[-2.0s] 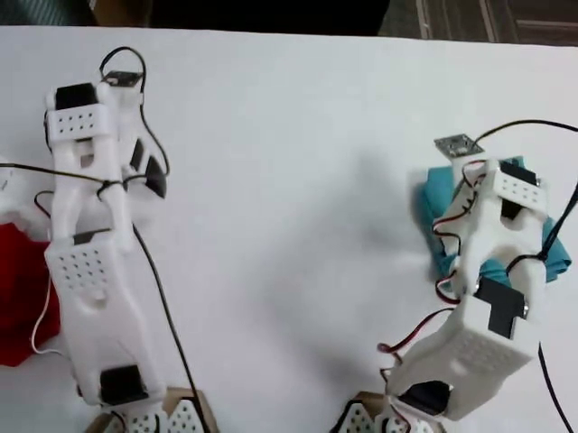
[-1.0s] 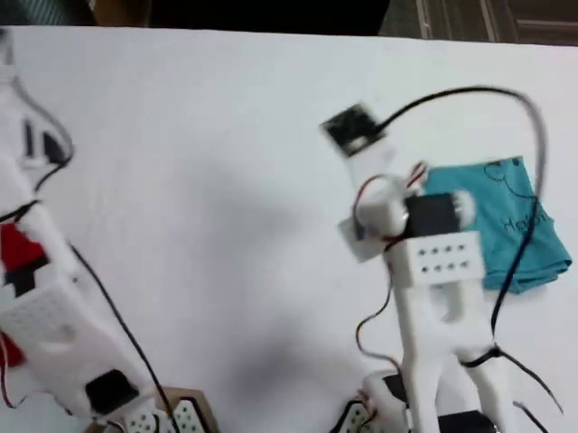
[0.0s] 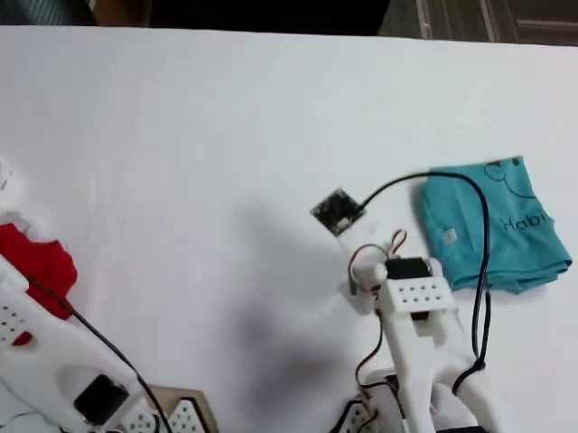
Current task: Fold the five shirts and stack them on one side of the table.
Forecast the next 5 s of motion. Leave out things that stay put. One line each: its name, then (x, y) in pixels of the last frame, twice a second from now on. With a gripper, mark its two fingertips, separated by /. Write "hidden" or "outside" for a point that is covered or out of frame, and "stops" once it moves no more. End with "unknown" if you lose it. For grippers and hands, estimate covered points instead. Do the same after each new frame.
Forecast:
white shirt with black print: (5, 198) (11, 196) (53, 194) (114, 197) (160, 217) (156, 217) (111, 204) (143, 210) (181, 217) (190, 221) (190, 221)
left gripper: outside (20, 171)/(14, 171) (113, 177)/(107, 176) (249, 190)/(242, 187) (308, 220)/(303, 216) (332, 212)/(297, 198) (105, 134)/(72, 143) (231, 160)/(198, 159) (323, 195)/(292, 189) (153, 150)/(118, 155) outside
right gripper: (375, 304)/(396, 287) (375, 305)/(396, 288) (376, 301)/(399, 284) (386, 294)/(411, 281) (428, 290)/(454, 291) (431, 291)/(457, 292) (408, 282)/(434, 276) (430, 284)/(456, 283) (443, 285)/(469, 287) (411, 268)/(437, 259) (315, 237)/(337, 220)

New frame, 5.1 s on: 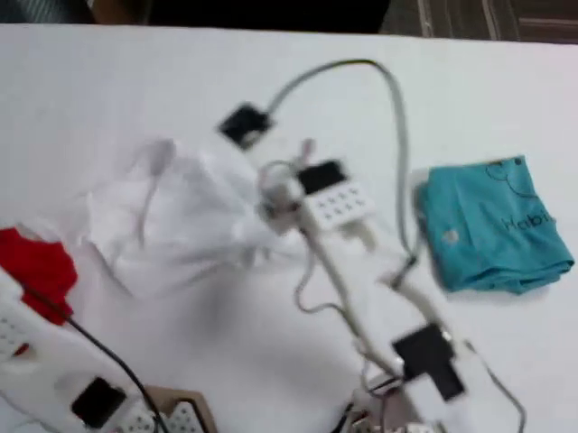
white shirt with black print: (190, 221) (190, 221) (190, 221) (190, 221) (190, 221) (191, 219) (203, 208) (203, 210) stops
red shirt: (24, 294) (22, 301) (22, 301) (20, 307) (15, 320) stops
right gripper: (293, 231)/(314, 212) (237, 223)/(258, 204) (257, 200)/(280, 182) (233, 211)/(252, 193) (159, 251)/(170, 230) (155, 246)/(161, 236) (197, 198)/(204, 192) (183, 177)/(193, 168) (172, 177)/(198, 153) (159, 203)/(184, 170) (177, 211)/(189, 196)

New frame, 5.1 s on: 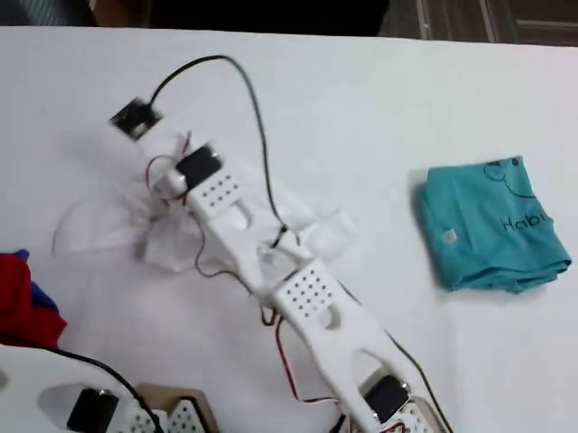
white shirt with black print: (205, 213) (221, 203) (231, 198) (231, 198) (231, 198) (231, 198) (230, 198) (228, 198) (228, 198) (230, 198) (212, 168)
red shirt: (15, 323) (20, 317) (23, 312) stops
left gripper: outside outside outside (107, 192)/(72, 185) (133, 207)/(98, 194) (122, 206)/(87, 194) (116, 205)/(80, 193) outside outside outside outside
right gripper: (182, 211)/(191, 202) (226, 180)/(235, 173) (251, 163)/(259, 157) (247, 167)/(255, 161) (249, 167)/(258, 161) (259, 173)/(268, 166) (242, 184)/(255, 171) (189, 207)/(209, 183) (161, 243)/(173, 221) (208, 196)/(215, 189) (181, 141)/(188, 133)

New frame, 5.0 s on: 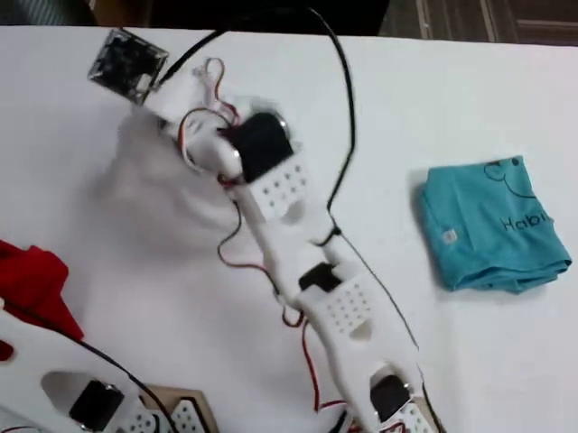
white shirt with black print: (212, 168) (220, 192) (226, 207) (227, 205) (238, 195) (247, 190) (247, 189) (250, 189) (259, 185) (270, 181) (279, 183)
left gripper: outside outside outside outside outside (41, 215)/(7, 216) (41, 214)/(7, 216) (41, 215)/(6, 216) (103, 204)/(68, 198) (187, 199)/(153, 183) (266, 223)/(244, 201)
right gripper: (181, 141)/(188, 133) (196, 152)/(203, 145) (205, 175)/(220, 163) (197, 158)/(234, 130) (257, 182)/(266, 175) (327, 151)/(354, 137) (248, 189)/(278, 163) (258, 189)/(271, 179) (317, 169)/(326, 165) (373, 152)/(381, 150) (396, 157)/(404, 155)

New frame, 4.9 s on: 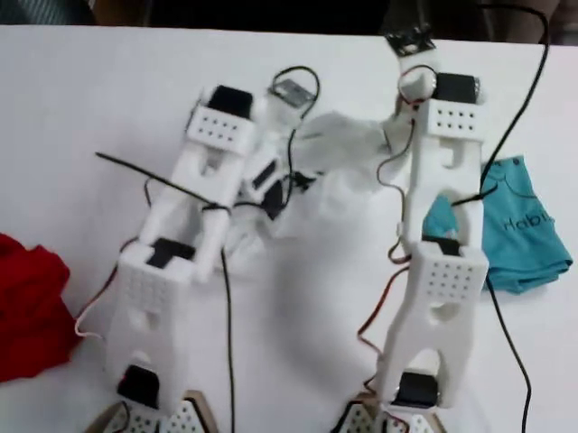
white shirt with black print: (279, 182) (281, 187) (280, 189) (280, 191) (279, 193) (282, 194) (284, 195) (278, 197) (262, 202) (242, 210) (229, 214)
left gripper: (274, 219)/(247, 196) (237, 236)/(232, 223) (243, 232)/(229, 217) (249, 227)/(227, 212) (255, 223)/(224, 207) (264, 227)/(238, 208) (262, 223)/(247, 209) (232, 207)/(226, 202) (175, 198)/(169, 194) (104, 228)/(98, 224) (82, 236)/(76, 231)
right gripper: (395, 155)/(403, 152) (403, 167)/(411, 164) (402, 168)/(410, 165) (402, 169)/(410, 167) (401, 170)/(409, 168) (407, 169)/(415, 167) (410, 169)/(418, 166) (404, 170)/(412, 167) (388, 177)/(398, 173) (374, 200)/(393, 190) (355, 223)/(383, 203)

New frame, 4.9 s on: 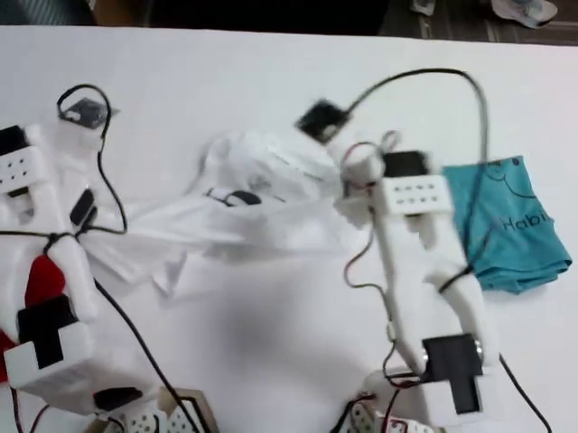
white shirt with black print: (229, 214) (229, 214) (229, 214) (229, 214) (229, 213) (227, 211) (231, 203) (237, 205) (245, 225) (247, 235) (247, 235)
left gripper: (82, 235)/(76, 231) (83, 237)/(77, 233) (84, 238)/(78, 234) (85, 238)/(79, 234) (85, 238)/(79, 234) (99, 209)/(93, 205) (96, 206)/(90, 204) (105, 230)/(98, 225) (141, 280)/(129, 265) (155, 262)/(118, 237) (177, 302)/(144, 269)
right gripper: (359, 223)/(387, 202) (342, 225)/(367, 206) (335, 226)/(358, 208) (327, 226)/(341, 215) (326, 214)/(334, 207) (343, 161)/(350, 155) (377, 132)/(385, 127) (393, 139)/(402, 134) (379, 189)/(387, 183) (371, 209)/(379, 204) (371, 209)/(379, 204)

